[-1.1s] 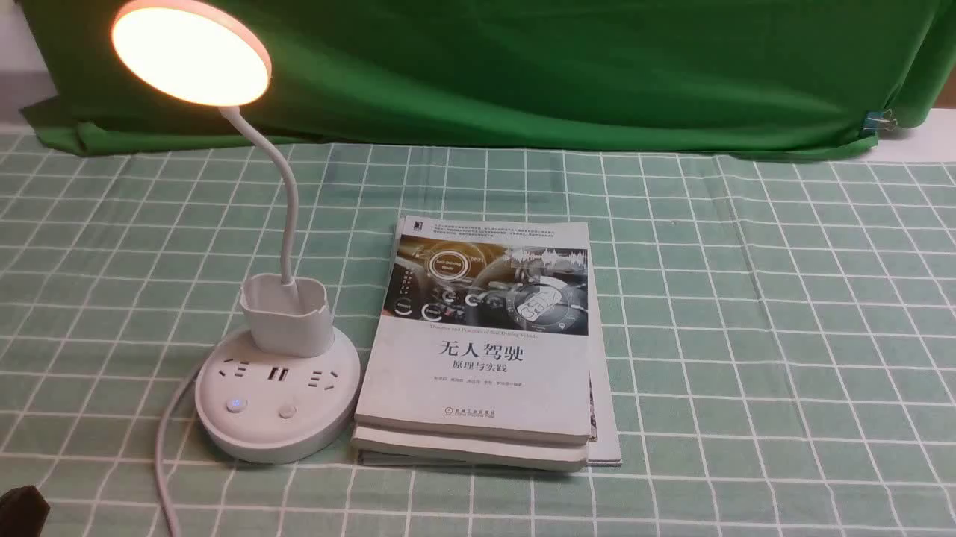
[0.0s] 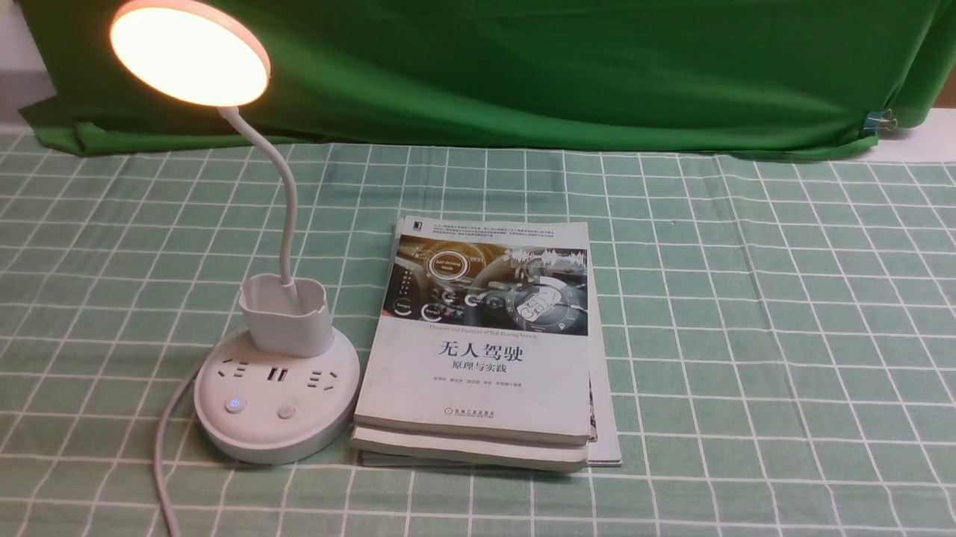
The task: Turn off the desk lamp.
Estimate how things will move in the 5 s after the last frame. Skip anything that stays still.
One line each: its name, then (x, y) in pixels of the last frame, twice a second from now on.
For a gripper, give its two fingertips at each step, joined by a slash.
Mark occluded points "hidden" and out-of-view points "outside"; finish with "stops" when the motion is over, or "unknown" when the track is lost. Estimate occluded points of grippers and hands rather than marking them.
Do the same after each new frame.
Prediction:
robot's left gripper: outside (85, 428)/(85, 428) (248, 419)/(248, 419) (314, 376)/(314, 376) (299, 389)/(299, 389) (303, 398)/(303, 399) (300, 393)/(300, 393) (300, 384)/(300, 384) (301, 394)/(301, 394) (300, 385)/(300, 385) (236, 371)/(236, 371)

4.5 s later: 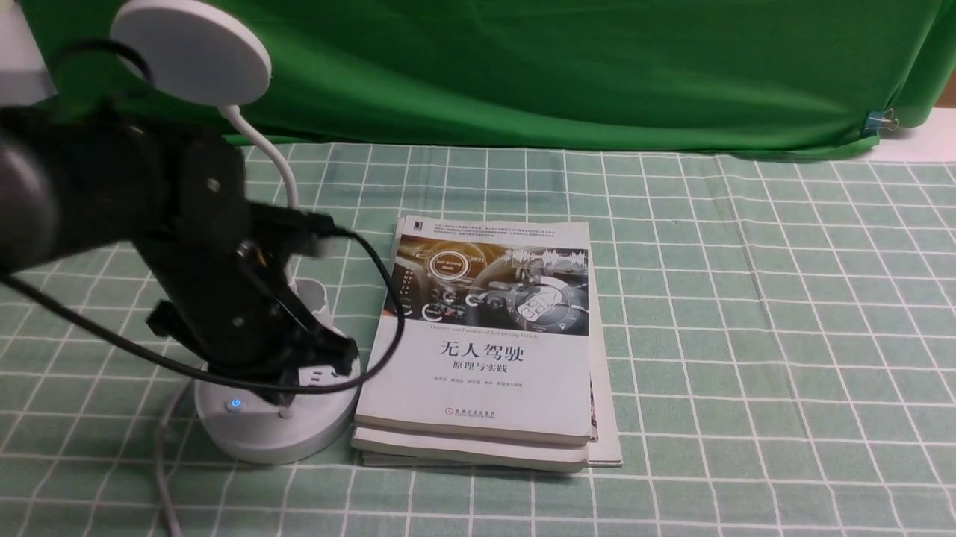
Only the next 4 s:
robot's left gripper: (300, 385)/(300, 385) (236, 371)/(236, 371) (133, 434)/(133, 434) (138, 448)/(138, 448) (52, 446)/(52, 446) (49, 488)/(49, 488) stops

